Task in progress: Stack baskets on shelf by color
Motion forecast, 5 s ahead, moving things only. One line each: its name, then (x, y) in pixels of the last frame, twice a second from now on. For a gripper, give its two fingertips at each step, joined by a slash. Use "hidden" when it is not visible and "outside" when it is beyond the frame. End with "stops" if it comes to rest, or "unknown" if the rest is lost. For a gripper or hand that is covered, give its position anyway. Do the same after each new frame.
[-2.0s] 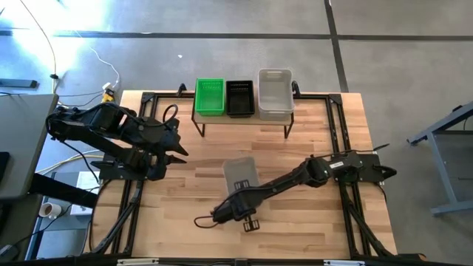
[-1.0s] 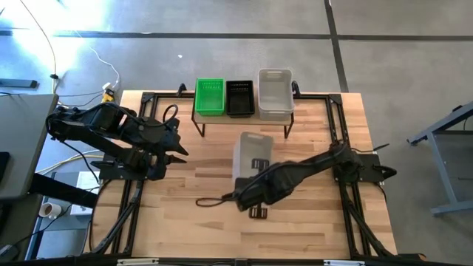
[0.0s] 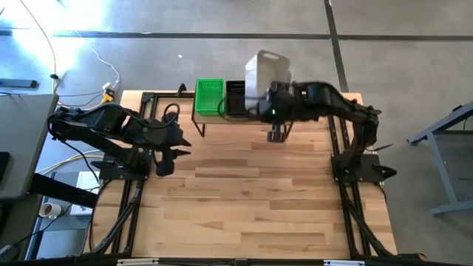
white plastic basket: (267, 81) (271, 69) (276, 76) (279, 78) (282, 84) (278, 87) (273, 91) stops
robot's left gripper: (191, 147)/(191, 153) (191, 141)/(192, 147) (190, 139)/(190, 145) (189, 134)/(190, 140) stops
robot's right gripper: (265, 114)/(265, 114) (270, 99)/(270, 99) (275, 103)/(275, 103) (276, 102)/(276, 102) (283, 110)/(283, 110) (284, 110)/(284, 109) (283, 110)/(284, 104) (276, 115)/(278, 109) (266, 127)/(268, 121) (263, 123)/(264, 117) (260, 116)/(263, 110)

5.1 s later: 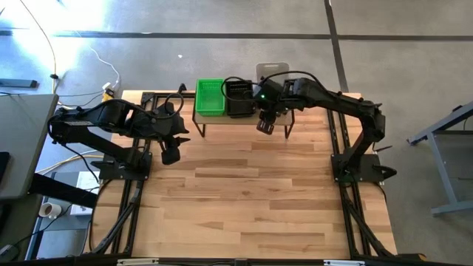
robot's left gripper: (189, 133)/(190, 139) (189, 133)/(190, 139) (189, 133)/(190, 139) (189, 133)/(190, 139) (189, 133)/(190, 139) (189, 131)/(189, 137) (188, 131)/(189, 136) (188, 131)/(189, 137) (186, 131)/(186, 138) (178, 143)/(179, 149) (183, 159)/(182, 165)
robot's right gripper: (261, 116)/(263, 111) (273, 94)/(276, 88) (282, 99)/(285, 94) (279, 103)/(283, 98) (272, 99)/(276, 94) (245, 117)/(248, 111) (232, 127)/(234, 121) (229, 123)/(231, 117) stops

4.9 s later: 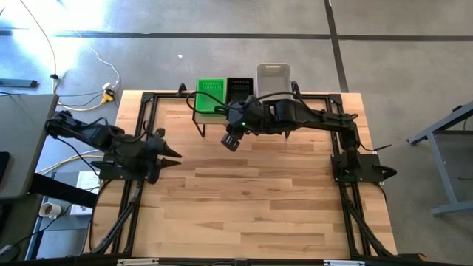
robot's left gripper: (182, 157)/(181, 162) (184, 169)/(183, 173) stops
robot's right gripper: (226, 124)/(229, 118) (226, 126)/(230, 121) (244, 116)/(249, 111) (271, 115)/(275, 110) (292, 120)/(296, 115) (293, 141)/(294, 136) (296, 153)/(296, 148) (298, 156)/(298, 151) (298, 154)/(299, 149) (299, 149)/(300, 144) (299, 149)/(300, 144)

